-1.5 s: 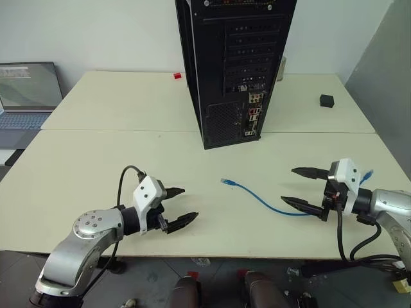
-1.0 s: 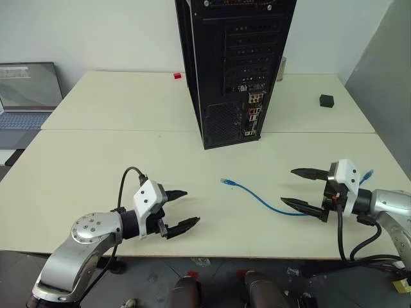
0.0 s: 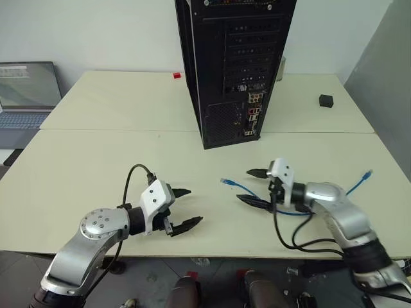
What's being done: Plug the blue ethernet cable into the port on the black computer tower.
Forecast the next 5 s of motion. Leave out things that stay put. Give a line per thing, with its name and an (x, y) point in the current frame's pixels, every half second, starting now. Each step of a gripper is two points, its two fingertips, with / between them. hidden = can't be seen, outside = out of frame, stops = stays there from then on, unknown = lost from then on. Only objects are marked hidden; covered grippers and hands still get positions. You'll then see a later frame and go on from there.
blue ethernet cable: (298, 213) (298, 214) (297, 215) (296, 218) (295, 222) (295, 223) (295, 225) (294, 223) (293, 218) stops
left gripper: (191, 192)/(203, 218) (192, 189)/(204, 214) (193, 186)/(206, 211) (199, 185)/(210, 209) (210, 193)/(215, 211) (214, 201)/(216, 207) (216, 205)/(217, 211) (217, 199)/(217, 206) (218, 189)/(216, 198) stops
right gripper: (246, 172)/(236, 196) (239, 177)/(234, 194) (233, 183)/(231, 192) (226, 192)/(226, 197) (223, 197)/(224, 202) (224, 197)/(224, 204) (233, 189)/(232, 203) (232, 187)/(229, 203) (223, 190)/(219, 205) (220, 190)/(216, 202) (220, 189)/(218, 198)

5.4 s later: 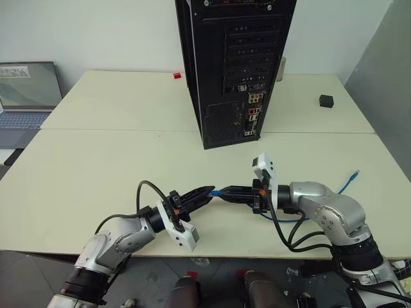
blue ethernet cable: (292, 219) (293, 222) (298, 211) (299, 199) (300, 189) (298, 187) (297, 187) (296, 187) (295, 186) (293, 185) (289, 183)
left gripper: (215, 187)/(213, 196) (215, 185)/(218, 198) (203, 165)/(220, 184) (210, 151)/(229, 165) (211, 145)/(234, 154) (210, 145)/(233, 155) (209, 144)/(232, 155) (209, 144)/(232, 154) (210, 143)/(233, 153) stops
right gripper: (219, 191)/(218, 195) (222, 191)/(221, 195) (243, 158)/(241, 162) (253, 132)/(251, 135) (259, 118)/(256, 121) (258, 116)/(256, 119) (258, 116)/(256, 119) (257, 116)/(254, 118) (255, 115)/(253, 117) (254, 114)/(251, 116) (249, 112)/(247, 115)

